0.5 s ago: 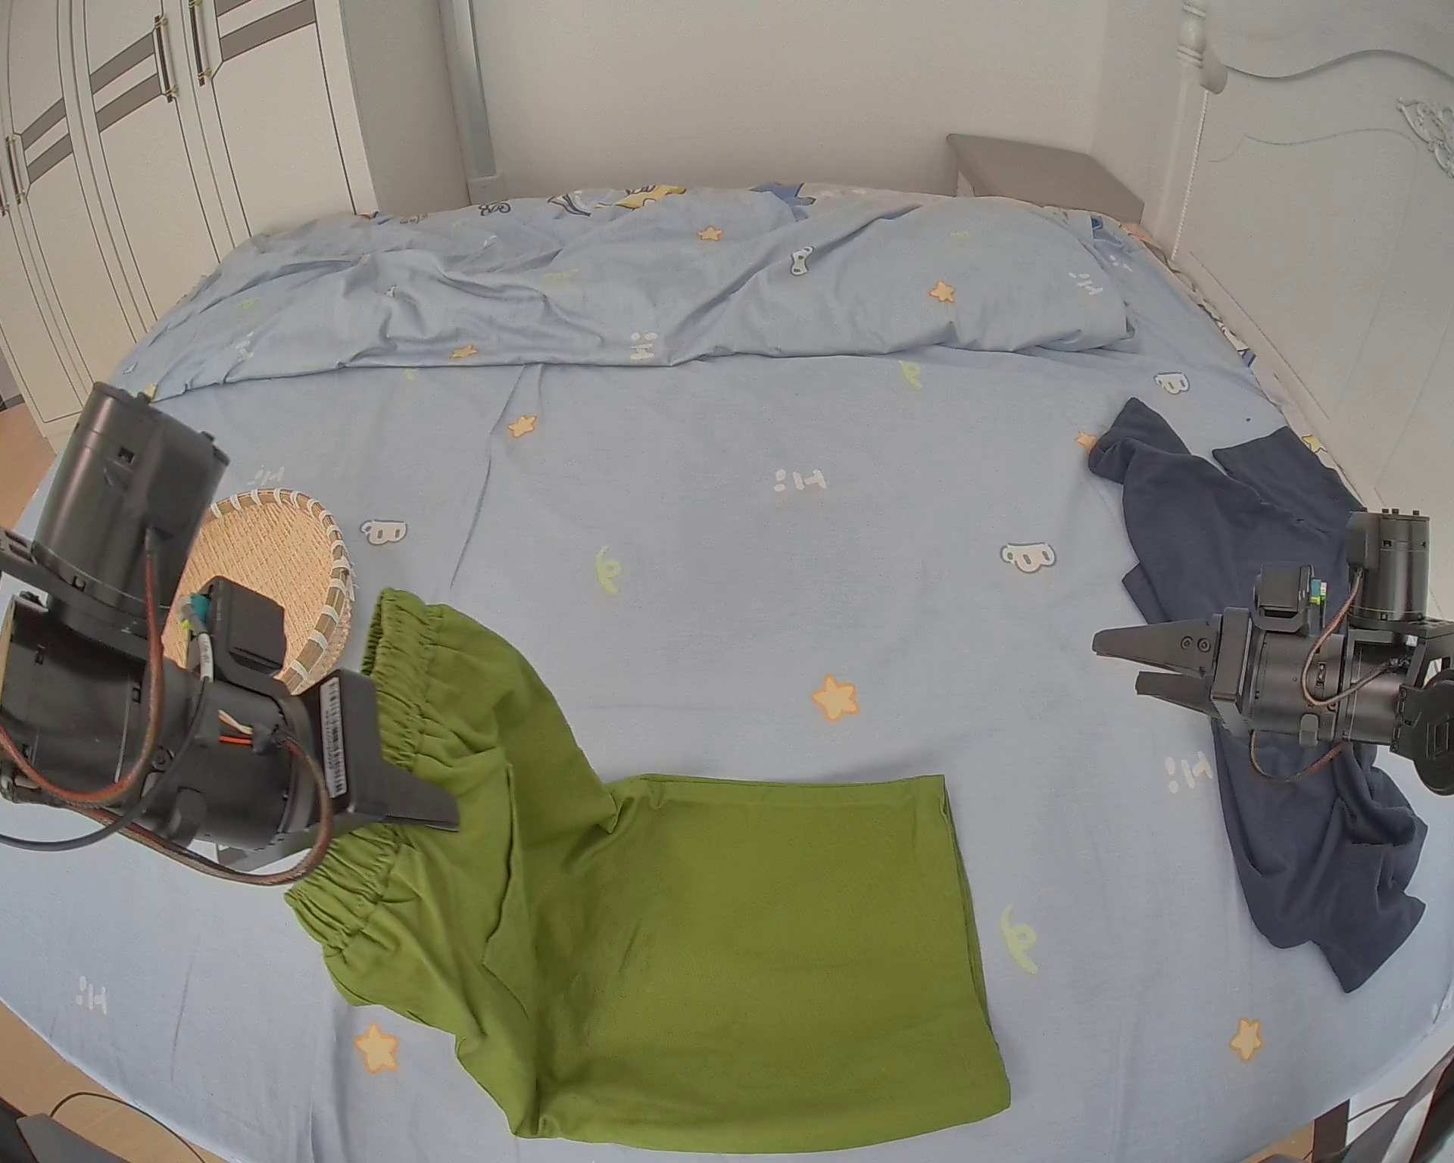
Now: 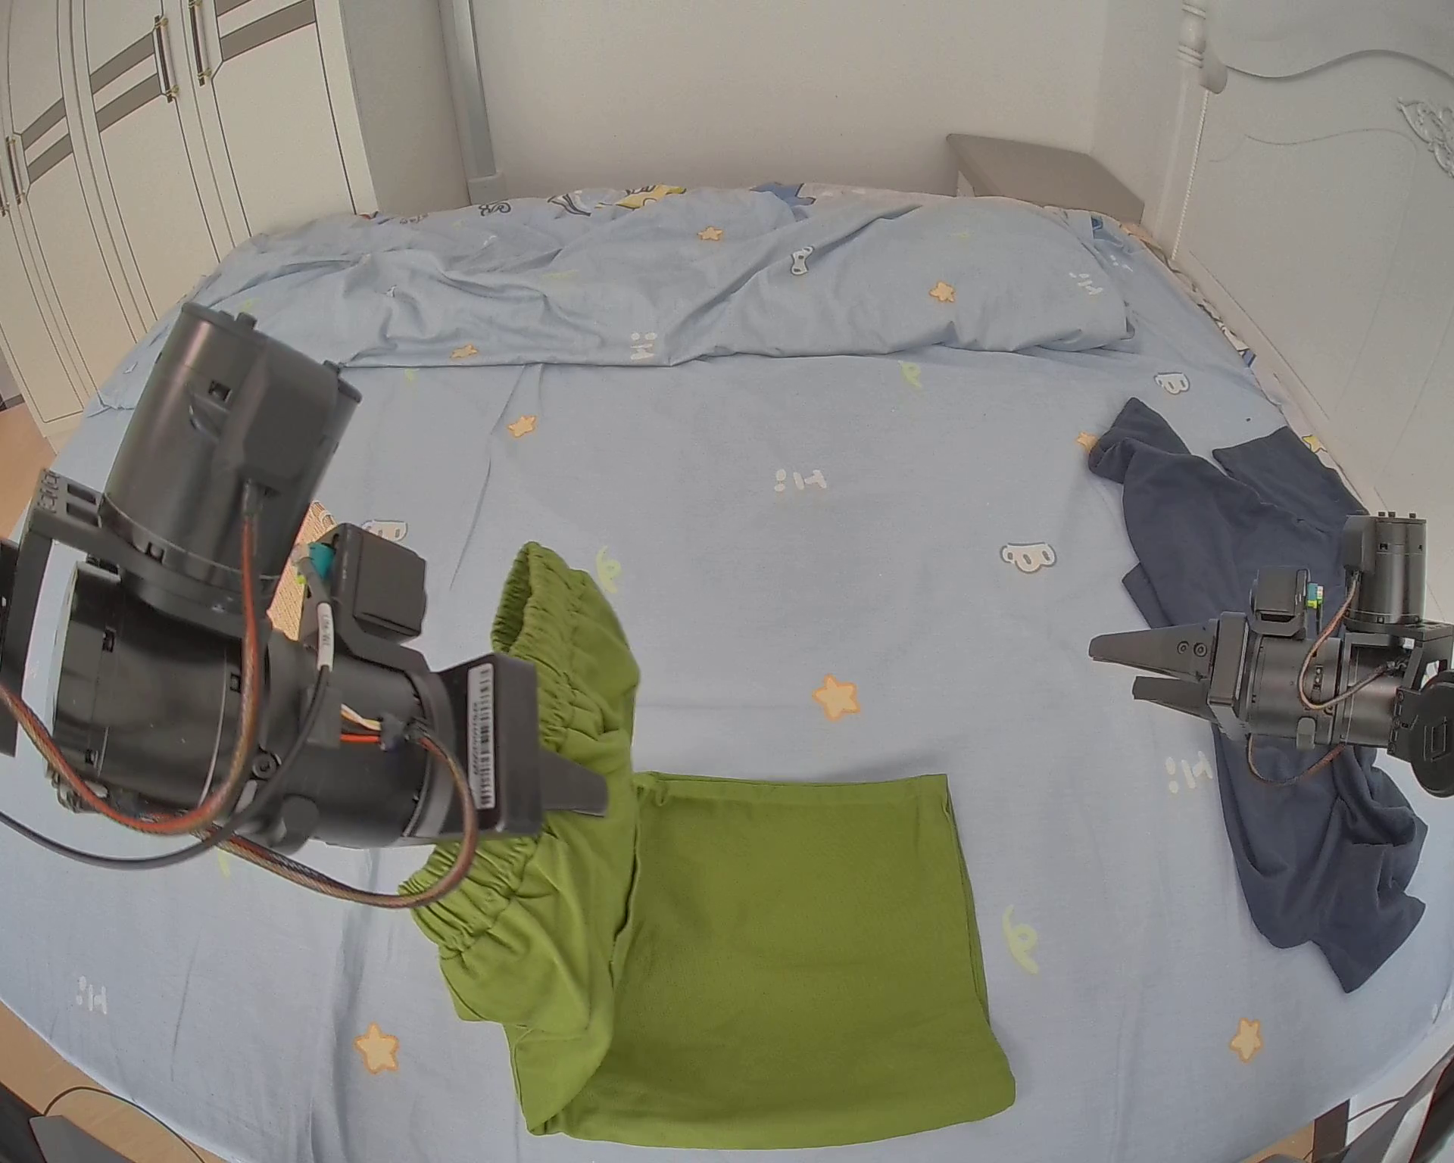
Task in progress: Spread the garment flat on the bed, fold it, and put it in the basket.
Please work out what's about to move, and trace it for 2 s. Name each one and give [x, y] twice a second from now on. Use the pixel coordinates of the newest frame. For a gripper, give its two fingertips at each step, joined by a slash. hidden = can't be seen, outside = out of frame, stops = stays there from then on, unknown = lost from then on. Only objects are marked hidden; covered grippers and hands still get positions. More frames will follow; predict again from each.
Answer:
green shorts: [706, 918] [751, 927] [795, 936] [800, 954] [795, 970]
robot's left gripper: [573, 783]/[598, 778] [753, 818]/[782, 816] [853, 876]/[882, 876] [869, 887]/[968, 887] [899, 856]/[1080, 827]

